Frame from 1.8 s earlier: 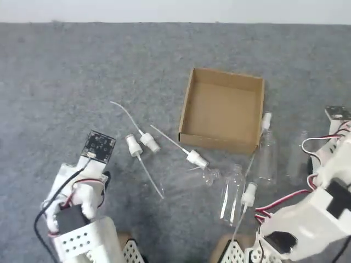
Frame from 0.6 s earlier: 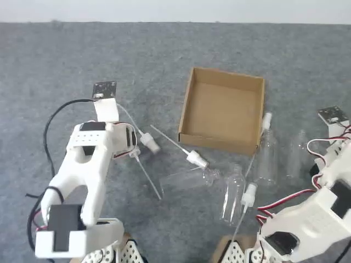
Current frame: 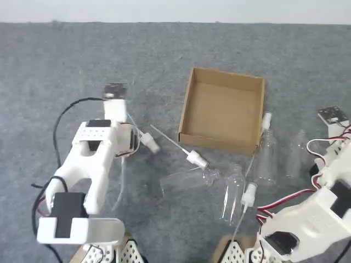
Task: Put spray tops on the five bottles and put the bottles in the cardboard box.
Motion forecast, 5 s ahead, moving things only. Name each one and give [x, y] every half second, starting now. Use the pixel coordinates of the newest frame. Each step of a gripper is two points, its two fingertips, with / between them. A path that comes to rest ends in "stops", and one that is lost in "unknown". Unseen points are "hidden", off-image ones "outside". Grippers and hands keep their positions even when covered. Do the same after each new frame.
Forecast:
white spray top with tube: [122, 163] [132, 168] [121, 167] [118, 169] [118, 172] [118, 173] [112, 171] hidden hidden hidden hidden
clear plastic bottle: [297, 157] [297, 157] [297, 157] [297, 157] [297, 157] [297, 157] [298, 157] [303, 158] [310, 159] [312, 161] [312, 161]
left gripper: [114, 150]/[133, 150] [114, 144]/[135, 148] [114, 144]/[134, 148] [115, 145]/[134, 150] [115, 148]/[134, 152] [116, 149]/[132, 153] [111, 151]/[122, 154] [105, 153]/[116, 155] [103, 156]/[114, 158] [102, 154]/[113, 156] [99, 144]/[110, 146]
right gripper: [313, 173]/[333, 171] [314, 173]/[334, 171] [314, 173]/[334, 171] [314, 173]/[334, 171] [314, 173]/[334, 171] [314, 173]/[334, 171] [316, 172]/[337, 171] [319, 165]/[340, 166] [321, 154]/[343, 159] [324, 150]/[344, 156] [321, 134]/[343, 139]

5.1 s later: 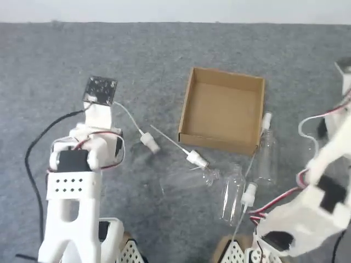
white spray top with tube: hidden [93, 148] [82, 121] [70, 90] [85, 89] [101, 90] [115, 104] [132, 117] [142, 122] [144, 122] [150, 118]
clear plastic bottle: hidden hidden hidden hidden hidden [155, 153] [154, 153] [153, 147] [154, 145] [153, 142] [157, 140]
left gripper: [99, 143]/[110, 145] [93, 109]/[106, 107] [69, 100]/[88, 97] [49, 68]/[69, 61] [65, 65]/[84, 58] [84, 65]/[101, 58] [98, 83]/[115, 78] [119, 99]/[136, 95] [121, 94]/[139, 94] [113, 85]/[130, 86] [116, 101]/[131, 102]
right gripper: [321, 131]/[343, 137] [260, 129]/[284, 123] [160, 153]/[181, 138] [145, 154]/[165, 137] [141, 155]/[161, 137] [138, 156]/[158, 138] [137, 156]/[157, 137] [135, 150]/[151, 126] [136, 146]/[152, 122] [134, 141]/[153, 122] [139, 138]/[159, 119]

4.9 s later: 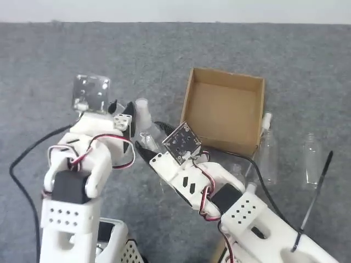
white spray top with tube: [146, 122] [173, 98] [143, 118] [139, 128] [141, 130] [144, 131] [143, 131] [154, 105] [164, 68] [154, 77] [167, 87]
clear plastic bottle: [154, 142] [177, 124] [157, 142] [156, 150] [160, 150] hidden [159, 150] [167, 129] [172, 97] [166, 105] [177, 113]
left gripper: [117, 100]/[132, 101] [112, 106]/[127, 108] [95, 93]/[113, 93] [104, 83]/[120, 85] [112, 94]/[127, 96] [127, 101]/[141, 104] [118, 91]/[139, 95] [115, 104]/[140, 108] [133, 128]/[161, 140] [140, 128]/[172, 146] [141, 128]/[174, 145]
right gripper: [135, 142]/[155, 122] [161, 116]/[186, 102] [141, 142]/[162, 126] [137, 151]/[158, 134] [141, 149]/[161, 133] [142, 150]/[162, 133] [140, 150]/[160, 134] [148, 125]/[171, 111] [152, 89]/[178, 78] [144, 101]/[169, 88] [155, 108]/[180, 96]

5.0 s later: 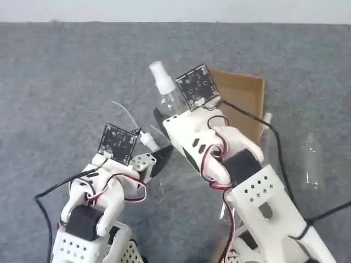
white spray top with tube: [167, 87] [171, 93] [172, 93] [208, 62] [208, 59] [209, 59] [209, 59] [209, 60] [211, 60] [210, 63] [210, 63]
clear plastic bottle: [177, 113] [181, 119] [181, 118] [211, 87] [209, 82] [209, 81] [209, 81] [209, 82] [210, 82] [210, 83] hidden
left gripper: [141, 128]/[174, 145] [141, 128]/[175, 145] [140, 129]/[171, 146] [128, 130]/[153, 136] [109, 123]/[118, 124] [106, 122]/[112, 121] stops
right gripper: [155, 108]/[180, 96] [159, 112]/[183, 101] [158, 109]/[184, 99] [190, 75]/[218, 68] [194, 70]/[218, 67] [195, 69]/[218, 66] [195, 69]/[219, 67] [196, 69]/[219, 67] [195, 68]/[227, 65] [194, 70]/[229, 65] [199, 51]/[236, 48]

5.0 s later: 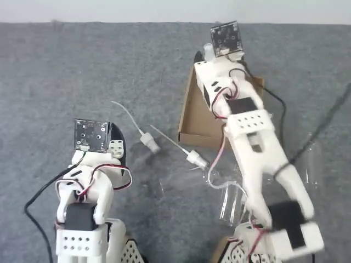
white spray top with tube: [141, 132] [141, 132] [141, 132] [141, 132] [141, 133] [140, 136] [140, 138] [139, 140] [138, 142] [128, 152] [122, 152]
left gripper: [106, 123]/[112, 122] [106, 123]/[112, 122] [106, 123]/[112, 122] [109, 124]/[115, 124] [111, 126]/[119, 127] [112, 129]/[122, 130] [113, 131]/[125, 134] [118, 140]/[132, 148] [138, 140]/[153, 154] [136, 138]/[149, 150] [132, 139]/[143, 147]
right gripper: [199, 51]/[236, 48] [235, 103]/[268, 90] [296, 140]/[324, 140] [301, 156]/[328, 159] [297, 161]/[323, 163] [296, 163]/[323, 163] stops

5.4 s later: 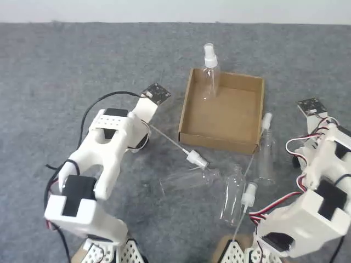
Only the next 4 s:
white spray top with tube: [124, 153] hidden hidden hidden hidden hidden [88, 92] [102, 92] [119, 92]
clear plastic bottle: hidden hidden hidden hidden hidden hidden [172, 150] [166, 152] [160, 155]
left gripper: [133, 141]/[143, 147] [125, 140]/[135, 145] [123, 142]/[133, 146] [123, 142]/[134, 146] [119, 137]/[131, 140] [100, 108]/[115, 108] [80, 80]/[99, 77] [90, 74]/[109, 71] [108, 74]/[125, 72]
right gripper: [296, 166]/[322, 163] [298, 168]/[324, 165] [302, 158]/[326, 159] [303, 153]/[324, 154] [291, 150]/[311, 150] [229, 152]/[249, 144] [167, 153]/[187, 138] [149, 155]/[169, 136] [143, 159]/[161, 136]

